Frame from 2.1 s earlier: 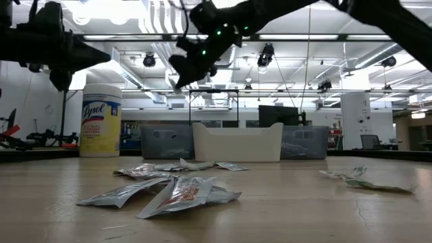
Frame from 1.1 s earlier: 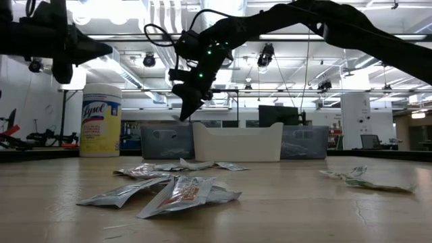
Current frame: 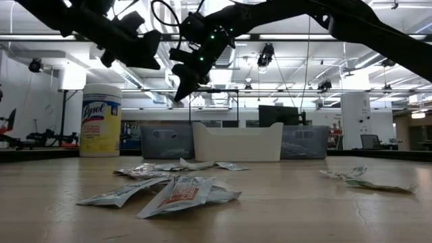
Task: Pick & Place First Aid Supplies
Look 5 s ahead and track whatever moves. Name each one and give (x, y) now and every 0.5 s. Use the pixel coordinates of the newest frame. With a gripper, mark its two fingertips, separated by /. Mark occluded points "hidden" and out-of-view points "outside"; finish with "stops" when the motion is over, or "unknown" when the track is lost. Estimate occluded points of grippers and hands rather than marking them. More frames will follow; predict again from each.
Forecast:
robot's left gripper: (160, 68)/(160, 68) (158, 69)/(158, 69) (170, 77)/(170, 77) (168, 84)/(168, 84) (174, 86)/(174, 86) (174, 87)/(174, 87) (170, 94)/(172, 93) (167, 99)/(171, 95) (169, 95)/(173, 90) (170, 94)/(173, 89) (178, 95)/(179, 95)

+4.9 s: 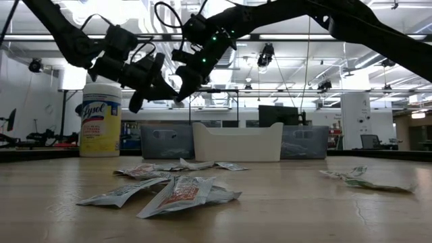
small white sachet: (175, 101) (177, 100) (176, 114) (174, 131) (173, 138) (171, 145) (170, 151) stops
robot's left gripper: (177, 97)/(179, 95) (178, 95)/(178, 94) (174, 105)/(174, 105) (177, 127)/(177, 127) (175, 133)/(175, 133) (173, 131)/(176, 131) (169, 93)/(173, 91) (167, 66)/(169, 60) (152, 50)/(152, 42) (150, 48)/(149, 40) (150, 48)/(149, 40)
robot's right gripper: (177, 99)/(177, 99) (178, 99)/(178, 99) (199, 109)/(202, 107) (208, 94)/(212, 95) (213, 65)/(217, 66) (219, 62)/(222, 63) (252, 61)/(254, 62) (302, 71)/(303, 75) (344, 69)/(339, 75) (361, 121)/(348, 127) (370, 147)/(355, 150)

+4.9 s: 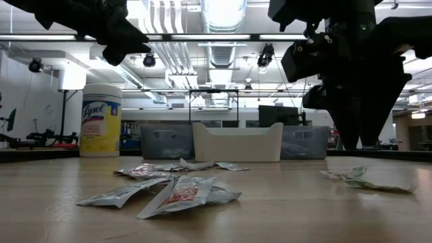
white and green sachet: (344, 173) (349, 170) (353, 167) (359, 162) (361, 161) (357, 163) (351, 170) (343, 174) stops
robot's right gripper: (369, 144)/(354, 148) (359, 154)/(346, 156) (364, 168)/(353, 169) (368, 175)/(363, 175) (363, 176)/(363, 176) (353, 172)/(353, 172) (357, 170)/(354, 170) (363, 162)/(360, 166) (362, 138)/(358, 143) (357, 147)/(356, 154) (354, 152)/(357, 159)

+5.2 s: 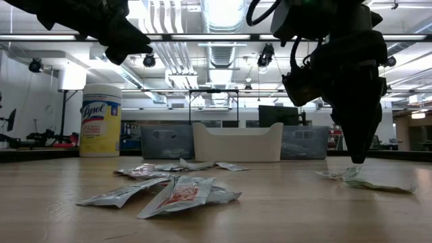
white and green sachet: (341, 174) (342, 174) (343, 174) (343, 174) (344, 174) (344, 174) (343, 174) (338, 172) (270, 138) (215, 93) (207, 79)
robot's left gripper: (152, 49)/(151, 41) (152, 49)/(151, 41) (152, 49)/(151, 41) (152, 49)/(151, 41) (152, 48)/(151, 41) (152, 48)/(151, 41) (152, 49)/(151, 42) (152, 48)/(151, 41) (158, 52)/(157, 41) (182, 62)/(181, 51) (197, 67)/(195, 56)
robot's right gripper: (357, 155)/(360, 162) (359, 165)/(364, 170) (352, 167)/(357, 173) (352, 167)/(359, 173) (358, 167)/(367, 174) (360, 168)/(369, 174) (359, 175)/(363, 178) (352, 174)/(353, 174) (280, 136)/(280, 136) (220, 87)/(220, 87) (217, 77)/(217, 77)

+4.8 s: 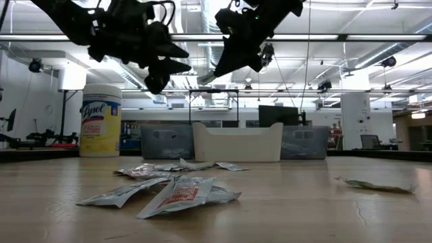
white and green sachet: (207, 78) (208, 79) (209, 81) (210, 82) (200, 90) (191, 99) (182, 108) (176, 128) (176, 147) (175, 151) (175, 151)
robot's left gripper: (191, 68)/(190, 57) (205, 75)/(205, 65) (213, 85)/(214, 75) (213, 86)/(215, 77) (214, 84)/(214, 81) (212, 87)/(212, 86) (188, 114)/(188, 114) (178, 135)/(178, 135) (176, 119)/(181, 120) (171, 70)/(175, 66) (166, 52)/(167, 44)
robot's right gripper: (216, 76)/(216, 76) (217, 77)/(217, 77) (221, 80)/(221, 80) (219, 79)/(219, 79) (214, 75)/(214, 75) (220, 79)/(221, 80) (253, 97)/(255, 100) (255, 99)/(256, 100) (255, 98)/(257, 100) (302, 81)/(299, 85) (349, 58)/(341, 65)

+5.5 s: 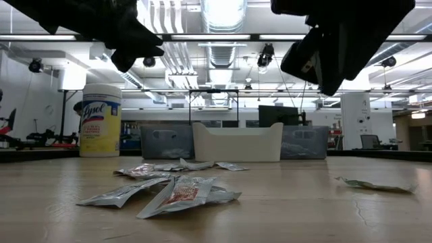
white and green sachet: (377, 186) (377, 186) (377, 186) (368, 179) (359, 171) (288, 137) (248, 104) (220, 72) (197, 49) (196, 56) (194, 63)
robot's left gripper: (164, 50)/(163, 42) (164, 51)/(164, 43) (165, 52)/(165, 44) (165, 52)/(165, 44) (165, 52)/(165, 44) (165, 52)/(164, 43) (175, 43)/(174, 33) (193, 45)/(193, 34) (202, 58)/(204, 49) (209, 61)/(210, 55) (206, 67)/(206, 67)
robot's right gripper: (349, 77)/(333, 90) (348, 143)/(331, 151) (354, 171)/(340, 174) (350, 181)/(342, 181) (338, 191)/(337, 190) (295, 148)/(295, 148) (218, 60)/(218, 60) (205, 52)/(205, 52) (203, 45)/(203, 45) (204, 47)/(204, 47) (210, 52)/(210, 52)

